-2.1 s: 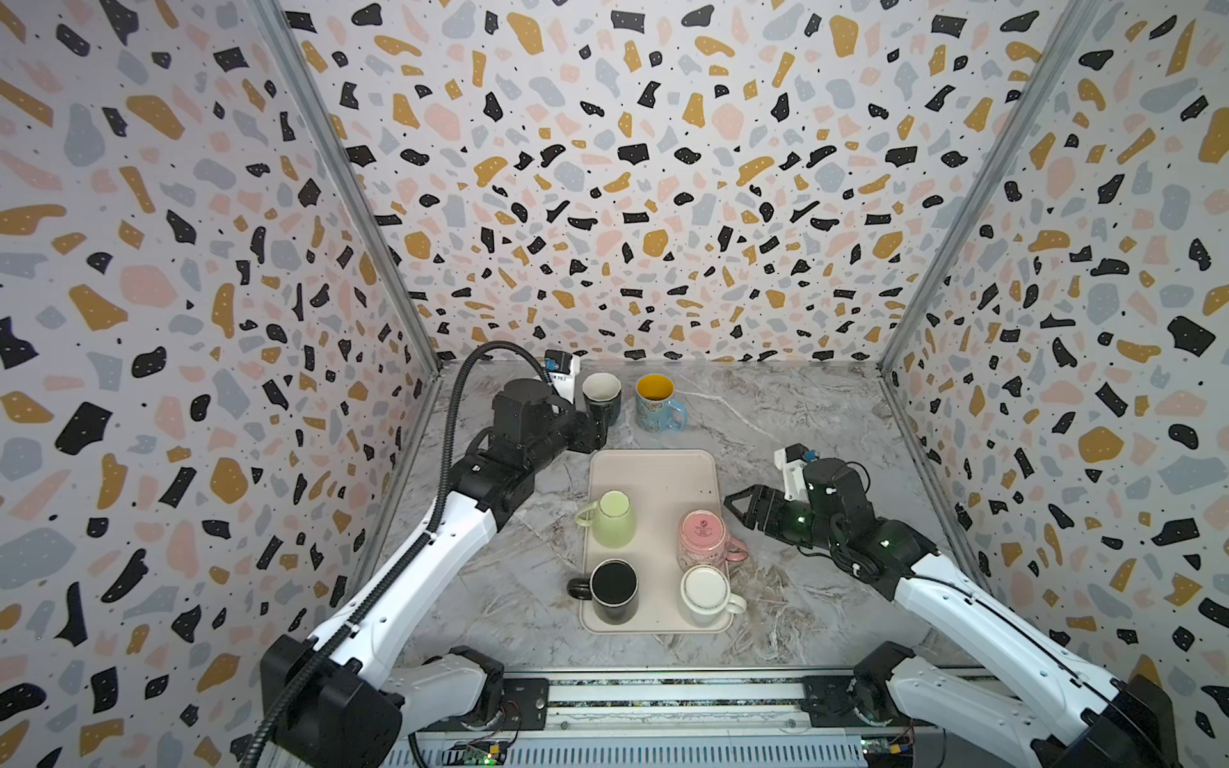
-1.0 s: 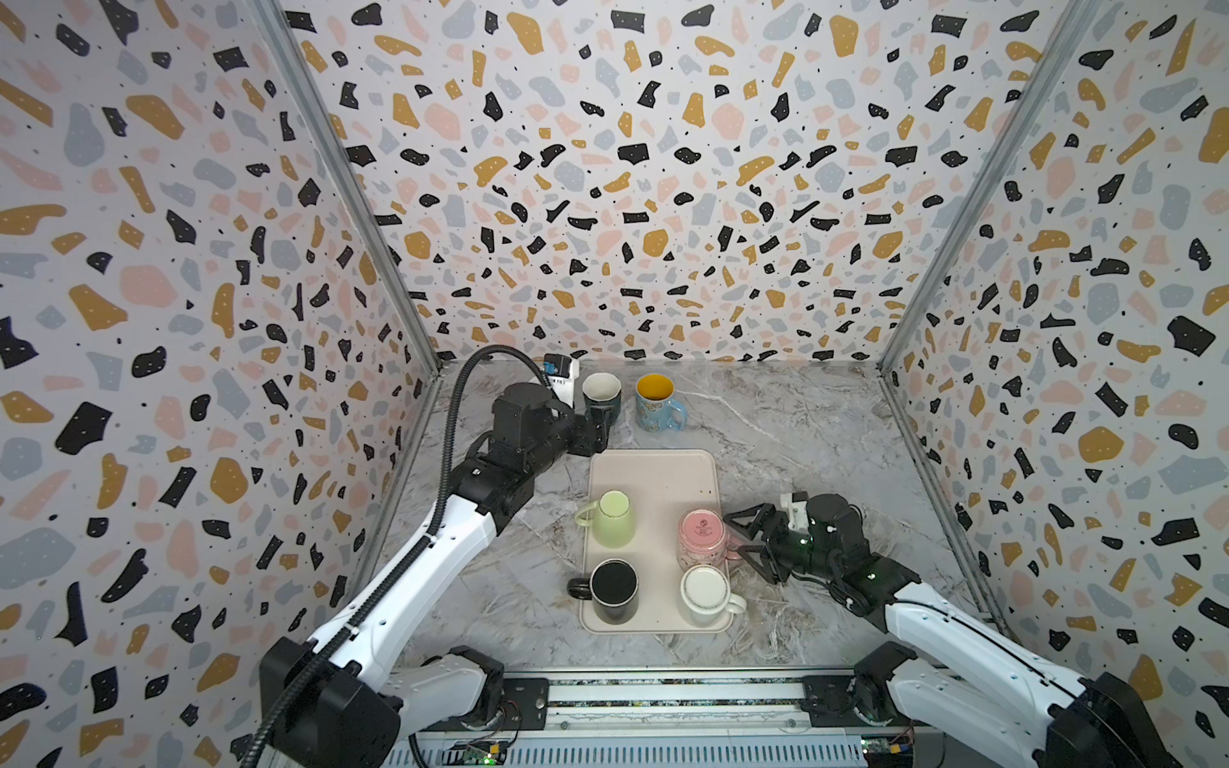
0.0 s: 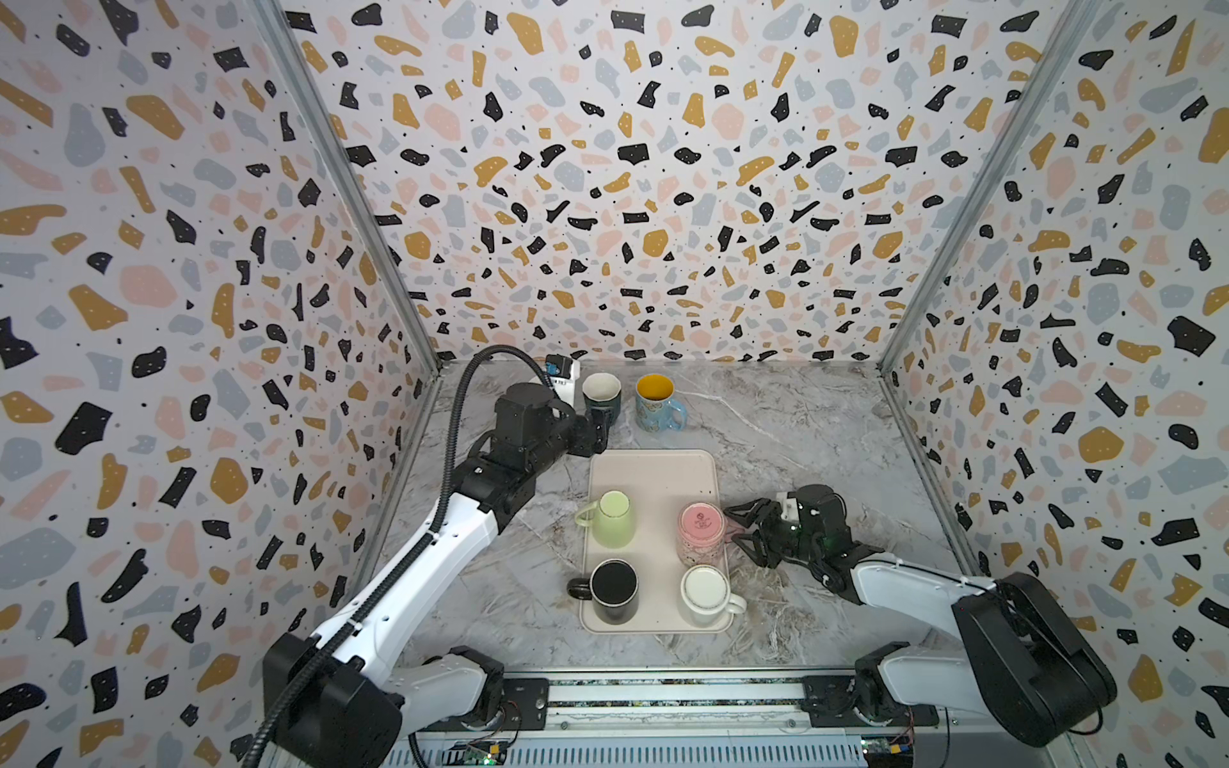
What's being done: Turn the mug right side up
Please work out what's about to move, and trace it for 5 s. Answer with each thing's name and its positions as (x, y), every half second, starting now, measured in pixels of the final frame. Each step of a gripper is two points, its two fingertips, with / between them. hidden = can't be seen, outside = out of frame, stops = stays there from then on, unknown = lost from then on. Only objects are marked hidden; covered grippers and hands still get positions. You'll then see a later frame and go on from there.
pink mug: (703, 532) (701, 529) (701, 528) (700, 527) (699, 524) (698, 518) (697, 513) (696, 500) (687, 471) (672, 465) (671, 459)
robot's left gripper: (575, 405)/(612, 410) (572, 408)/(609, 413) (569, 409)/(607, 414) (565, 409)/(604, 414) (562, 409)/(601, 414) (561, 409)/(600, 414) (562, 409)/(600, 414) (573, 401)/(610, 407) (615, 405)/(642, 415) (627, 436)/(653, 447) (638, 455)/(659, 465)
robot's right gripper: (726, 509)/(732, 533) (718, 495)/(723, 513) (713, 493)/(715, 504) (705, 489)/(707, 501) (692, 477)/(692, 479) (692, 475)/(693, 477) (689, 471)/(689, 472) (679, 463)/(680, 464) (663, 461)/(664, 460) (652, 481)/(653, 479) (645, 488)/(646, 485)

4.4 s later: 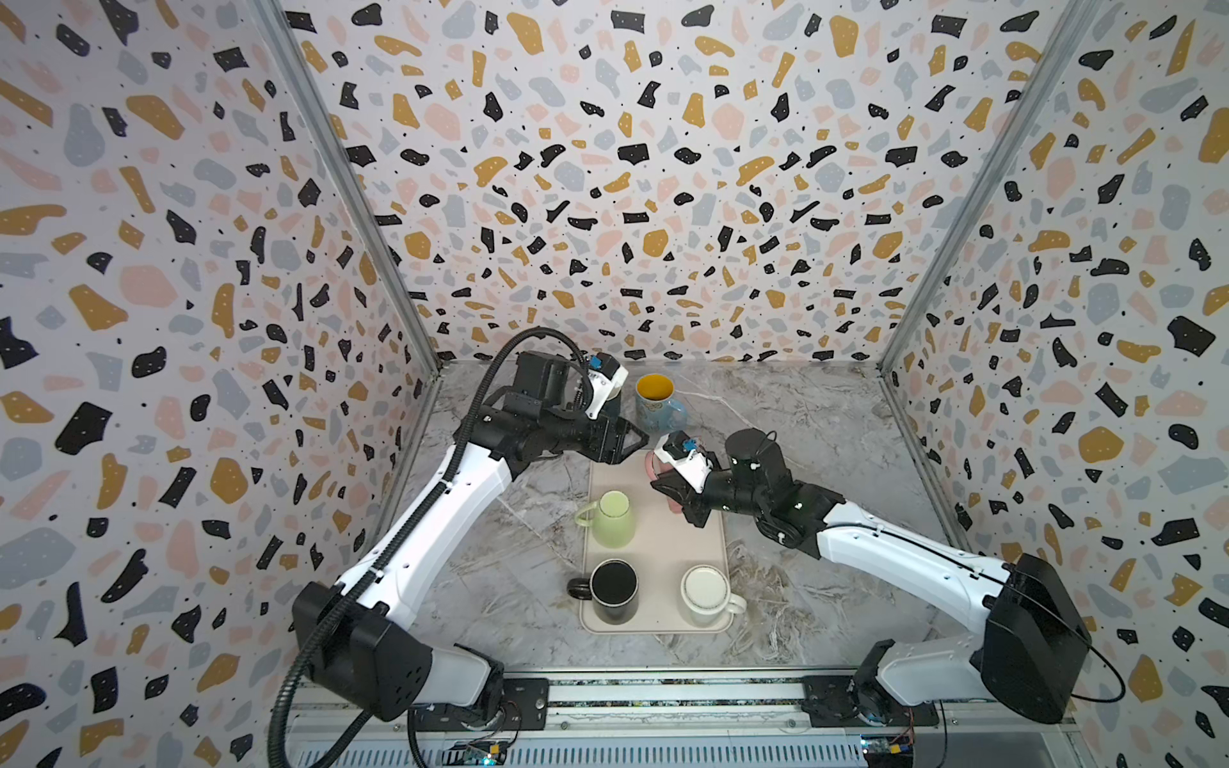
pink mug: (672, 467) (671, 460) (671, 454) (674, 449) (672, 448) (655, 451) (593, 399) (544, 411) (532, 422) (531, 429) (525, 429)
robot's left gripper: (624, 428)/(650, 439) (636, 452)/(659, 462) (642, 461)/(659, 468) (653, 467)/(658, 469) (654, 462)/(658, 464) (639, 454)/(644, 455) (579, 412)/(585, 413) (537, 432)/(544, 431) (525, 446)/(532, 444) stops
robot's right gripper: (652, 482)/(654, 480) (647, 486)/(648, 483) (642, 491)/(643, 488) (644, 492)/(645, 489) (645, 487)/(649, 476) (657, 470)/(668, 449) (681, 463)/(694, 445) (690, 456)/(704, 439) stops

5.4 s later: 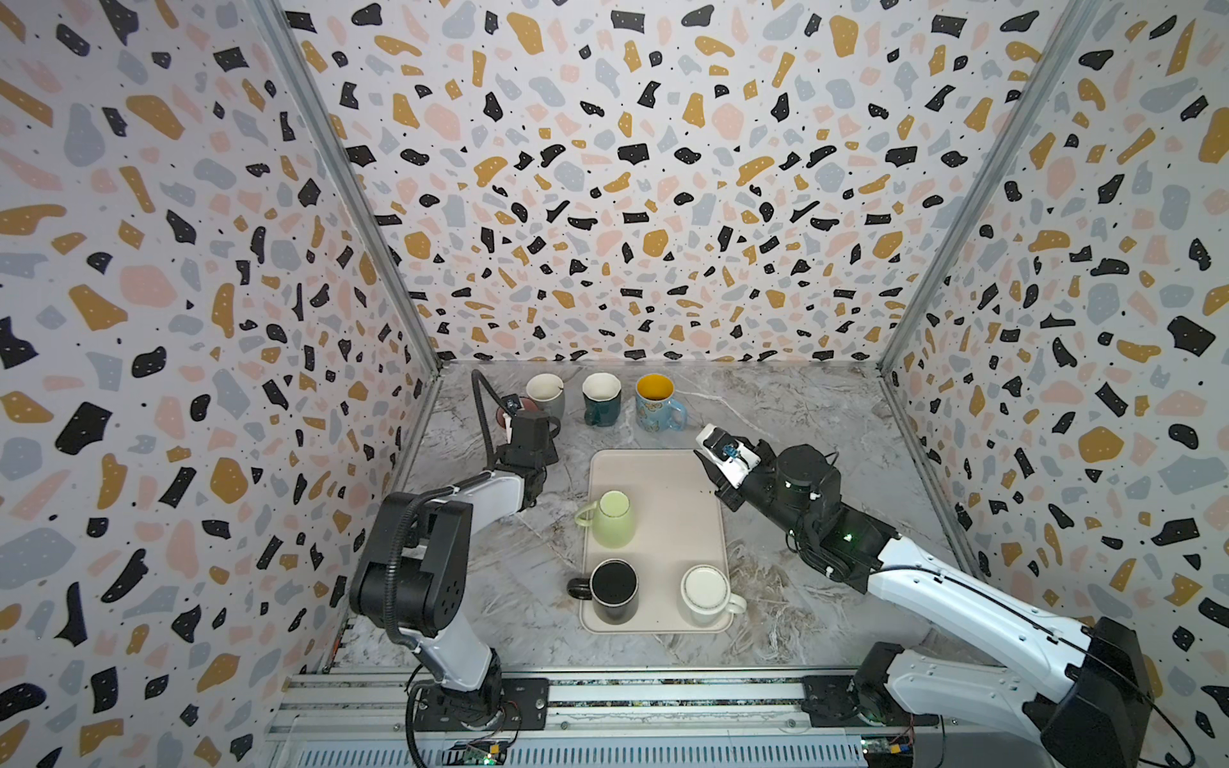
robot's left gripper: (523, 439)/(529, 437) (518, 439)/(535, 433) (510, 426)/(534, 416) (521, 423)/(546, 407) (553, 493)/(549, 467) (555, 506)/(544, 481) (567, 513)/(558, 487) (580, 522)/(573, 497) (587, 505)/(580, 482) (595, 506)/(589, 485) (599, 505)/(594, 487)

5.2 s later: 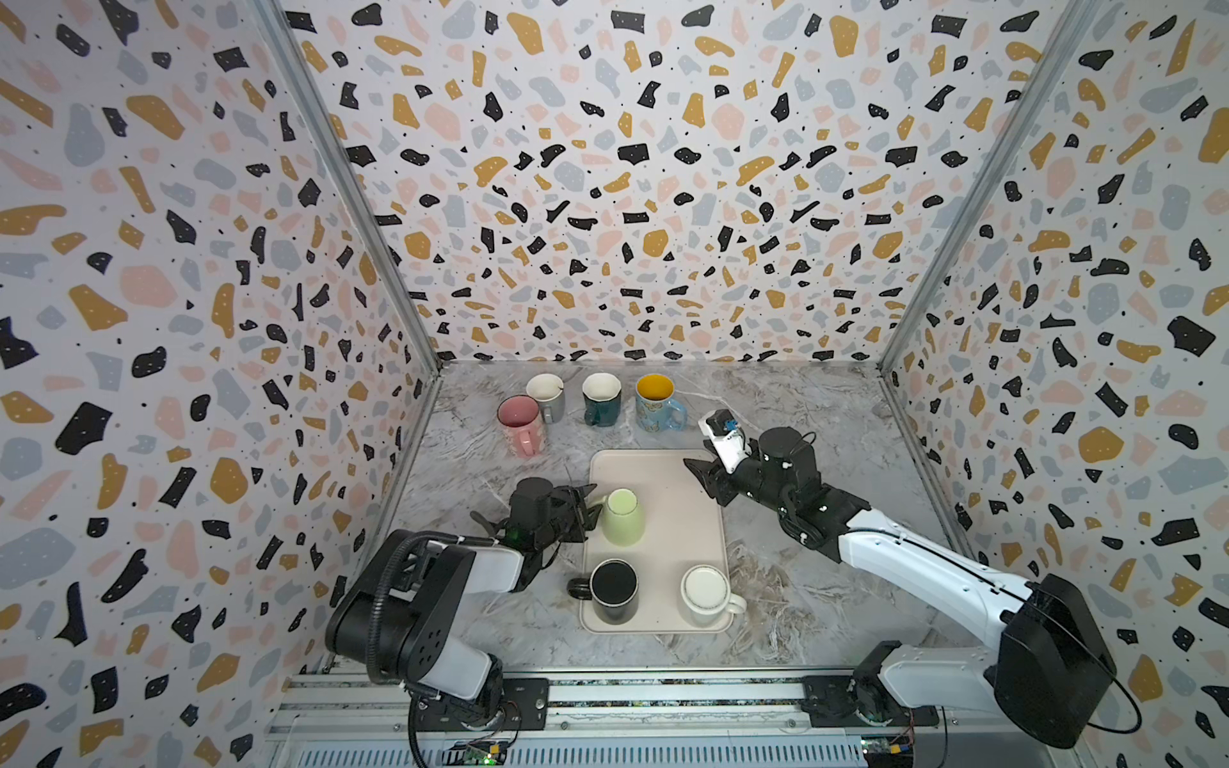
light green mug: (618, 516) (623, 517) (627, 507) (635, 465) (629, 451) (629, 449) (628, 446) stops
robot's left gripper: (600, 503)/(595, 486) (607, 502)/(605, 494) (617, 480)/(617, 478) (638, 432)/(638, 431) (620, 408)/(622, 407) (646, 447)/(648, 448) (663, 454)/(665, 456) stops
robot's right gripper: (685, 460)/(702, 445) (687, 458)/(705, 443) (690, 458)/(709, 443) (708, 449)/(727, 436) (706, 433)/(724, 421) (695, 425)/(712, 415) (666, 445)/(681, 433) (655, 450)/(669, 438) (644, 449)/(653, 442) stops

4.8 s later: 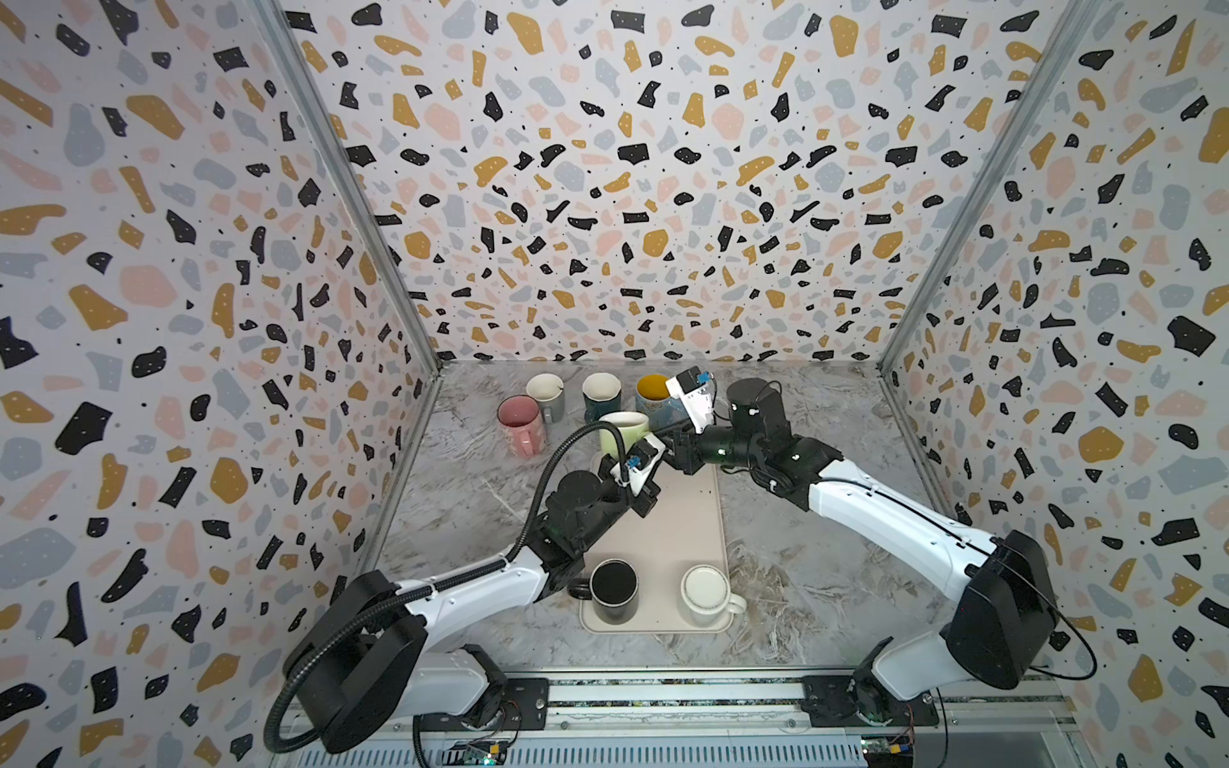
light green mug: (624, 438) (621, 443) (623, 445) (643, 465) (679, 449) (711, 420) (715, 409) stops
robot's left gripper: (666, 448)/(668, 450) (662, 451)/(664, 453) (656, 449)/(660, 453) (642, 438)/(655, 448) (615, 414)/(631, 422) (588, 391)/(604, 393) (600, 403)/(614, 405) stops
robot's right gripper: (642, 444)/(649, 439) (641, 445)/(645, 443) (640, 447)/(643, 445) (656, 453)/(659, 452) (687, 442)/(692, 440) (725, 422)/(731, 421) (720, 408)/(725, 406) stops

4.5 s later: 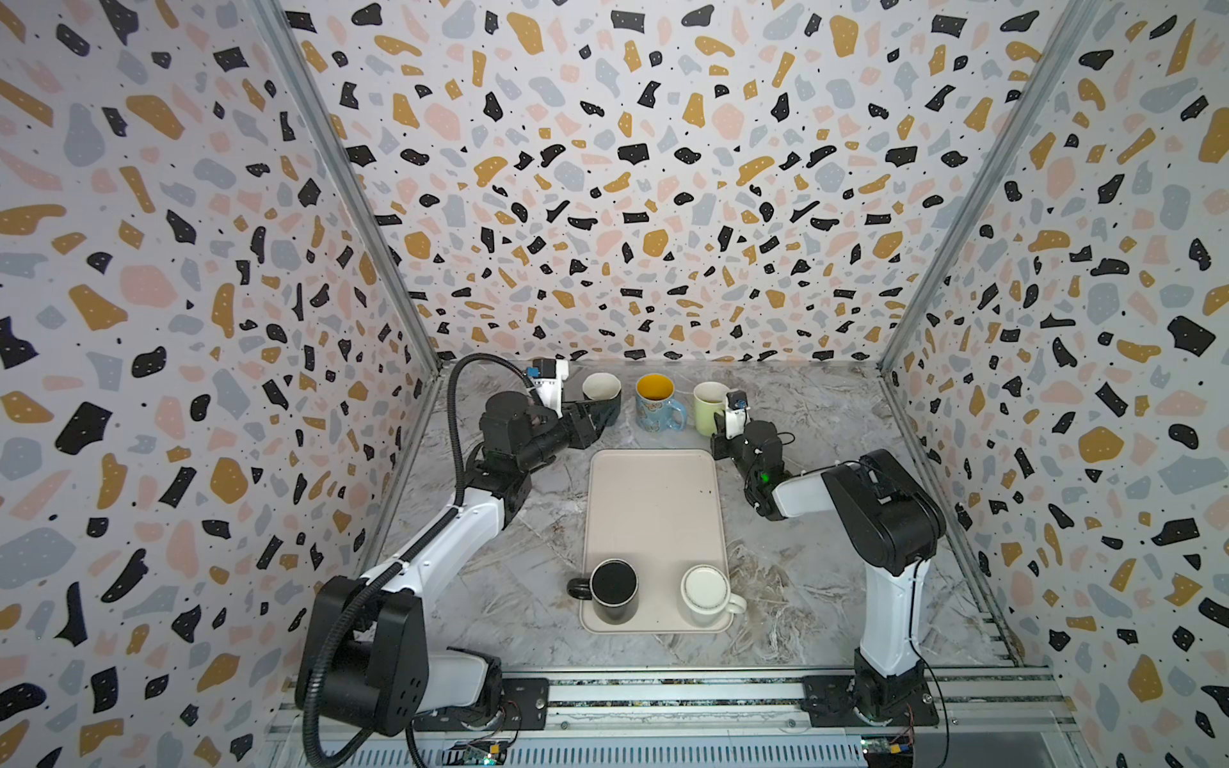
robot's left gripper: (602, 404)/(614, 404) (602, 404)/(615, 404) (596, 402)/(611, 404) (587, 399)/(602, 399) (575, 402)/(592, 402) (573, 403)/(591, 402) (574, 405)/(591, 403) stops
robot's right gripper: (717, 412)/(721, 411) (711, 410)/(721, 407) (711, 410)/(735, 405) (697, 488)/(720, 487) (714, 593)/(735, 600) (716, 610)/(740, 626) (716, 587)/(735, 608) (718, 551)/(732, 573) (723, 536)/(732, 554) (717, 541)/(727, 558) (708, 538)/(717, 552)

